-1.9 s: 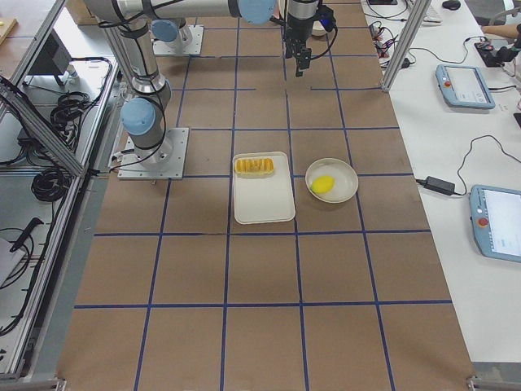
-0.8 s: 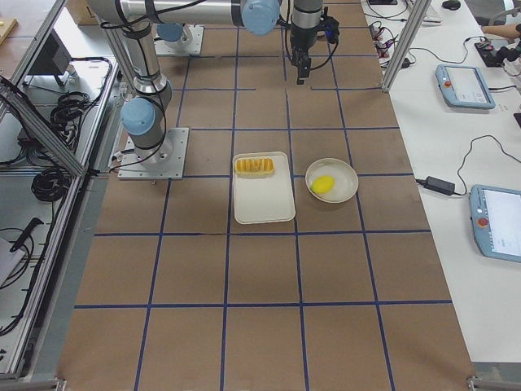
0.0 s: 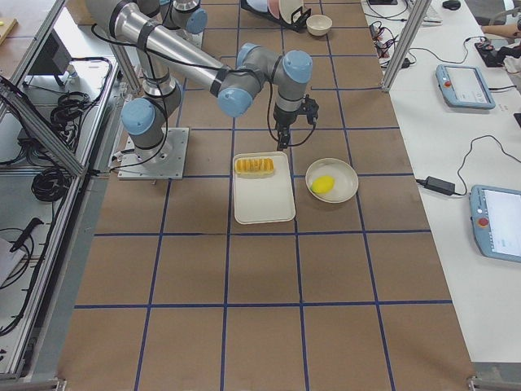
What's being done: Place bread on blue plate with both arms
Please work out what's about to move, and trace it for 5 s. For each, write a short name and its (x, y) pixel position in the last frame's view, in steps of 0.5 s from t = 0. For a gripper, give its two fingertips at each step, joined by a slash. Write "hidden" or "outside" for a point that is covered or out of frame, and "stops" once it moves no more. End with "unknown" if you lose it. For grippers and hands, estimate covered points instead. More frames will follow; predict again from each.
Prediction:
robot's right gripper: (278, 130)/(280, 150) (272, 145)/(270, 165) (274, 150)/(271, 170) (282, 150)/(279, 170) (277, 150)/(271, 168) (273, 148)/(269, 166) (265, 143)/(262, 163) (268, 150)/(265, 169) (269, 153)/(266, 172) (268, 155)/(266, 173) (268, 158)/(266, 172)

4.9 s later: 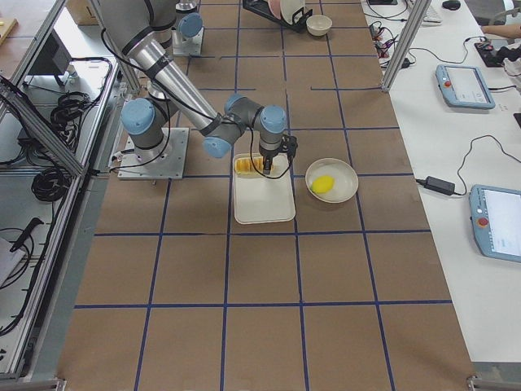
yellow ridged bread: (254, 166) (256, 165) (259, 163) (265, 146) (275, 115) (286, 85) (284, 73) (281, 65) (276, 65) (277, 71) (277, 75)
blue plate: hidden hidden (280, 54) (280, 60) (279, 71) (278, 82) stops
robot's left gripper: outside (278, 1)/(278, 1) (280, 32)/(280, 32) (279, 47)/(279, 47) (277, 60)/(277, 60) (277, 60)/(279, 63) (280, 47)/(282, 57) (285, 32)/(284, 42) (283, 3)/(284, 12) outside outside
robot's right gripper: (268, 156)/(266, 173) (266, 165)/(266, 169) (268, 165)/(268, 167) (279, 152)/(279, 154) (297, 116)/(298, 118) (300, 81)/(301, 82) (296, 63)/(297, 65) (292, 61)/(292, 63) (286, 61)/(287, 63) (287, 66)/(288, 67) (287, 70)/(288, 71)

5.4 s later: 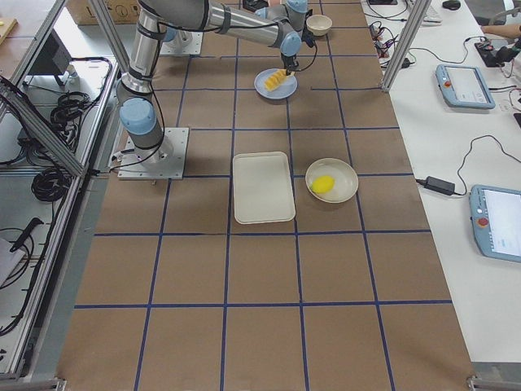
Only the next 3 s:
robot's right gripper: (286, 71)/(287, 74) (282, 66)/(290, 78) (292, 55)/(300, 68) (310, 46)/(316, 61) (306, 44)/(309, 59) (290, 46)/(292, 62) (280, 49)/(281, 64)

